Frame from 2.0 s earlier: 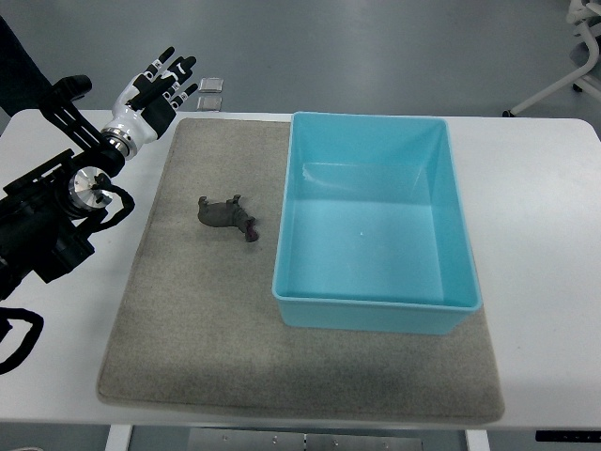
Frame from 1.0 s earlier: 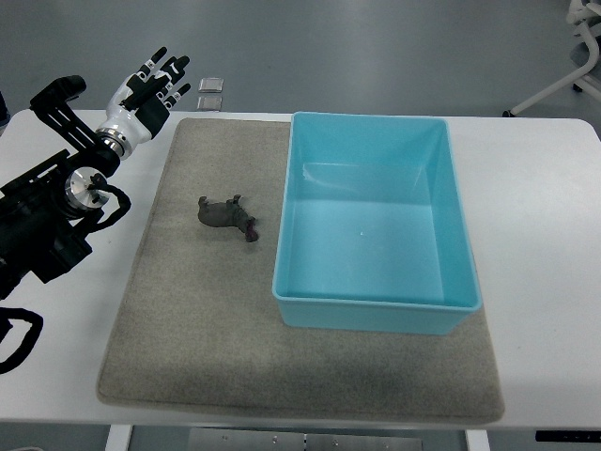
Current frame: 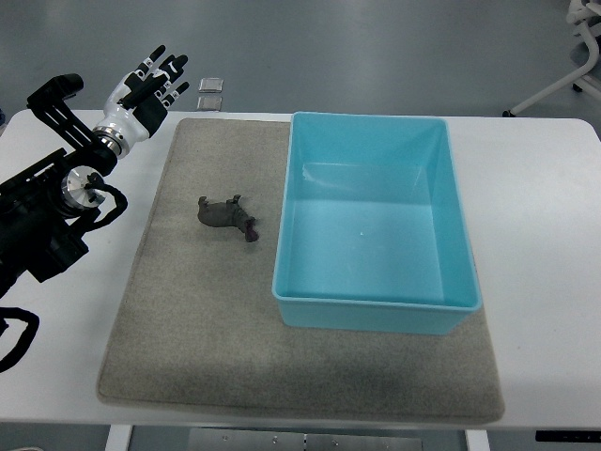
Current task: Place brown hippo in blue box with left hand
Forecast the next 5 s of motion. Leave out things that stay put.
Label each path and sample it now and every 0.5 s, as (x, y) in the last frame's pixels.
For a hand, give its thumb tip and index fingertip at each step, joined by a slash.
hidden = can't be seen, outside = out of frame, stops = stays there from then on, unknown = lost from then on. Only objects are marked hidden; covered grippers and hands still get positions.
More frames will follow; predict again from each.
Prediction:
left robot hand: (183, 58)/(162, 47) (189, 61)/(166, 44) (210, 80)/(193, 46) (228, 107)/(223, 58) (225, 151)/(240, 97) (222, 194)/(256, 137) (217, 228)/(266, 171) (214, 231)/(264, 178) (220, 228)/(257, 190) (226, 225)/(250, 202) (229, 220)/(245, 206)

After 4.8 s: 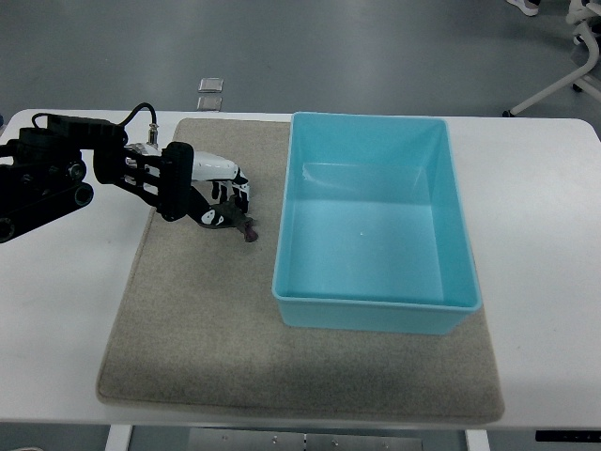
brown toy hippo: (228, 217) (229, 207) (231, 188) (235, 136) (266, 126) (298, 149) (328, 175) (356, 200) (356, 202) (354, 219) (351, 232)
left robot hand: (229, 224)/(245, 210) (230, 213)/(246, 200) (230, 194)/(247, 181) (232, 143)/(250, 128) (262, 135)/(283, 118) (293, 156)/(314, 140) (323, 181)/(344, 167) (350, 205)/(372, 193) (351, 207)/(372, 195) (345, 215)/(384, 182) (326, 195)/(371, 140)

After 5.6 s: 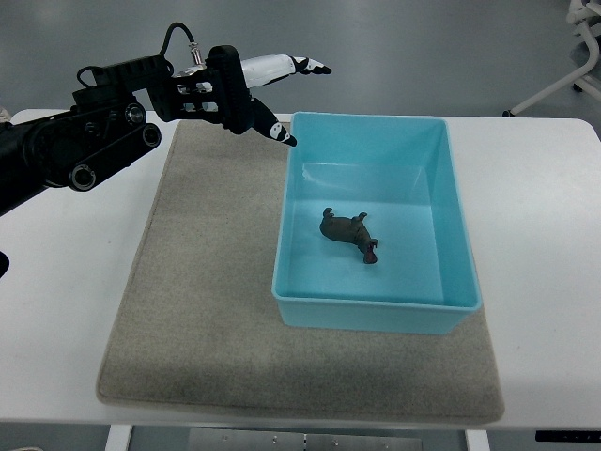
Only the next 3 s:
left robot hand: (295, 144)/(331, 71) (260, 104)/(265, 37) (226, 63)/(200, 3) (215, 64)/(184, 30) (220, 56)/(196, 29) (217, 59)/(196, 33) (214, 62)/(195, 37)

